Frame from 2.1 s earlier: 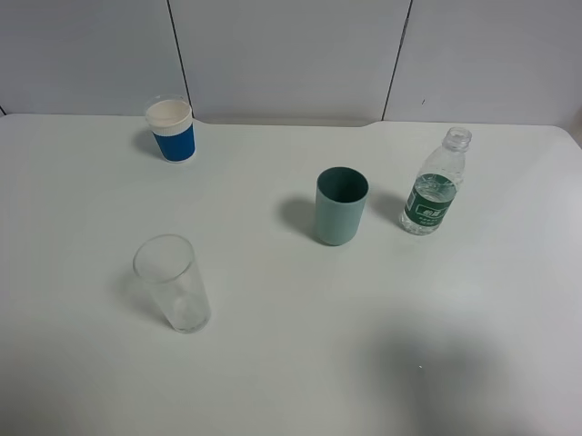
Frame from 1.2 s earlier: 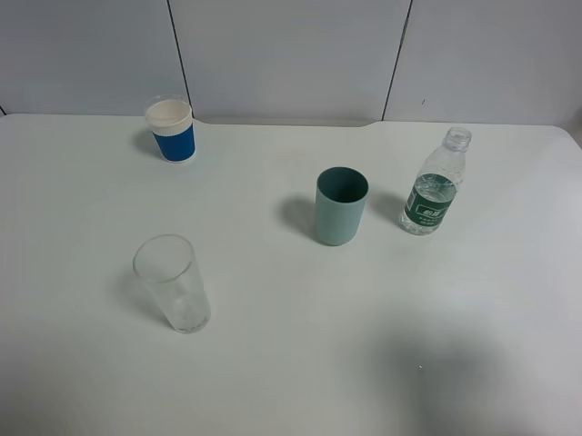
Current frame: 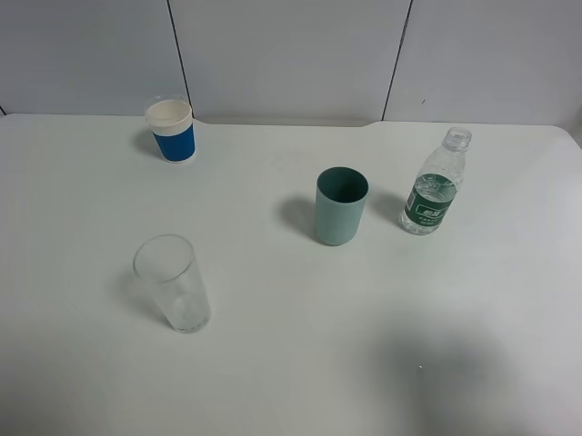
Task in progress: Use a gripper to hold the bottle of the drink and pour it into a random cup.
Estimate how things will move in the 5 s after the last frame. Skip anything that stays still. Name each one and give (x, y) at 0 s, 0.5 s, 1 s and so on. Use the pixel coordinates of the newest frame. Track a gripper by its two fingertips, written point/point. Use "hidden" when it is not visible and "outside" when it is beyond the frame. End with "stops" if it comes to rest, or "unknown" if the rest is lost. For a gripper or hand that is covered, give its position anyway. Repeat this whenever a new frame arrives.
black robot gripper: outside outside outside outside (558, 200)/(567, 185) (503, 195)/(529, 169) (473, 202)/(507, 176) (444, 211)/(487, 185) (426, 209)/(473, 185) (418, 200)/(466, 178) (415, 200)/(462, 180)

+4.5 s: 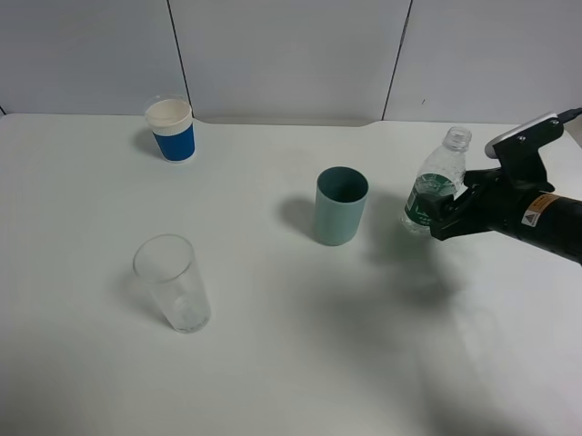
clear plastic water bottle with green label: (436, 184) (438, 183) (440, 182) (442, 181) (444, 179) (451, 173) (472, 154) (492, 139) (480, 116) (448, 121) (415, 132)
black robot gripper: (417, 200)/(466, 178) (415, 200)/(462, 180) (413, 201)/(459, 182) (411, 199)/(457, 182) (415, 197)/(459, 180) (422, 192)/(466, 175) (441, 176)/(487, 158) (461, 165)/(509, 144) (450, 143)/(498, 121) (426, 149)/(470, 119) (402, 161)/(441, 122)

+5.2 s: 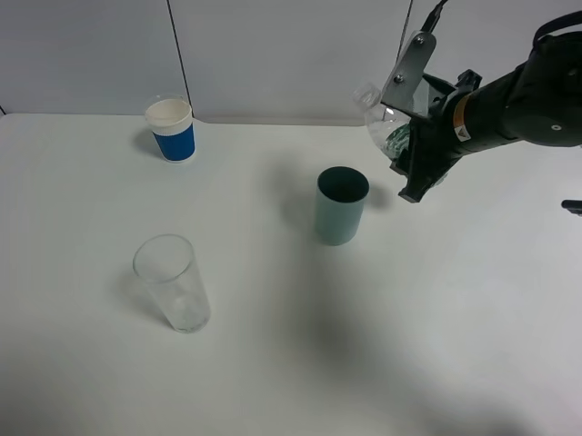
clear plastic water bottle with green label: (401, 136) (397, 129) (392, 124) (396, 134) (406, 142) (410, 133) (412, 129) (414, 126) (417, 124) stops
black robot gripper: (393, 165)/(429, 123) (390, 159)/(423, 110) (386, 156)/(413, 101) (391, 168)/(410, 106) (401, 177)/(415, 111) (406, 168)/(420, 101) (409, 164)/(417, 97) (416, 161)/(417, 94) (423, 157)/(419, 92) (430, 153)/(420, 89) (431, 152)/(420, 89)

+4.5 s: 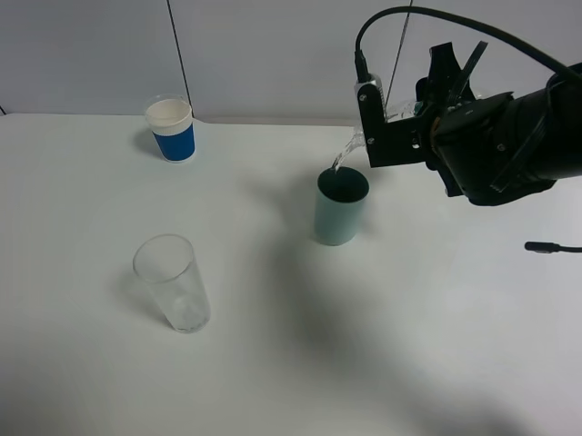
black robot gripper: (430, 153)/(420, 89) (431, 152)/(420, 89) (432, 152)/(419, 89) (433, 151)/(419, 89) (434, 150)/(417, 89) (436, 149)/(416, 90) (437, 149)/(415, 90) (439, 148)/(414, 90) (440, 147)/(413, 91) stops

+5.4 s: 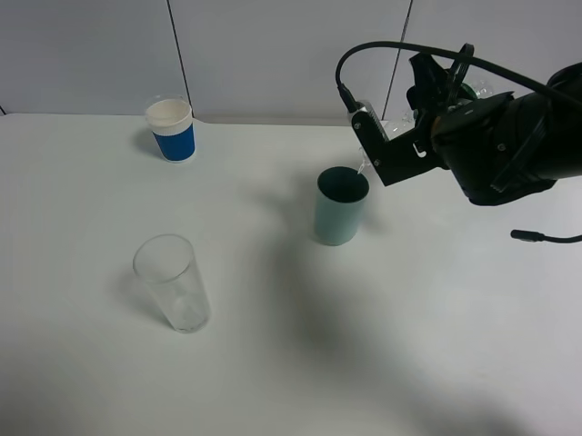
clear plastic water bottle with green label: (425, 121) (425, 121) (423, 121) (424, 121) (426, 121) (423, 120) (427, 105) (459, 72) (466, 59) (438, 62) (434, 80)
black robot gripper: (444, 145)/(412, 93) (444, 145)/(411, 93) (442, 145)/(408, 93) (445, 144)/(407, 94) (447, 143)/(406, 95) (434, 148)/(414, 92) (412, 140)/(440, 83) (426, 101)/(483, 74) (434, 88)/(492, 70) (404, 95)/(464, 71) (399, 113)/(458, 89)

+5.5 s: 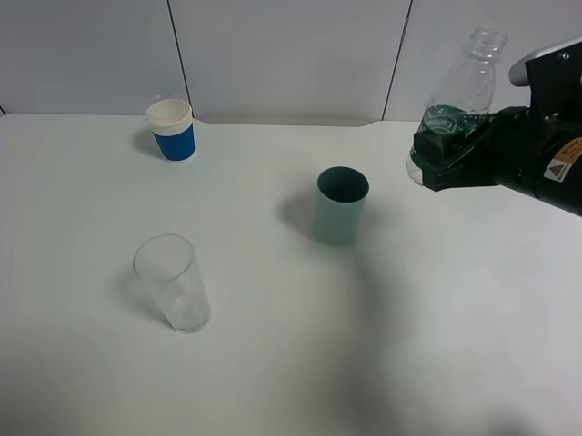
clear plastic water bottle with green label: (452, 114) (427, 153) (428, 163) (427, 172) (423, 178) (423, 183) (424, 186) stops
black robot gripper: (415, 144)/(472, 123) (395, 179)/(446, 161) (399, 188)/(447, 170) (399, 194)/(446, 178) (395, 198)/(442, 182) (395, 202)/(441, 186) (392, 204)/(444, 185) (385, 201)/(448, 179) (408, 159)/(471, 143) (443, 104)/(502, 94) (467, 66)/(523, 62)

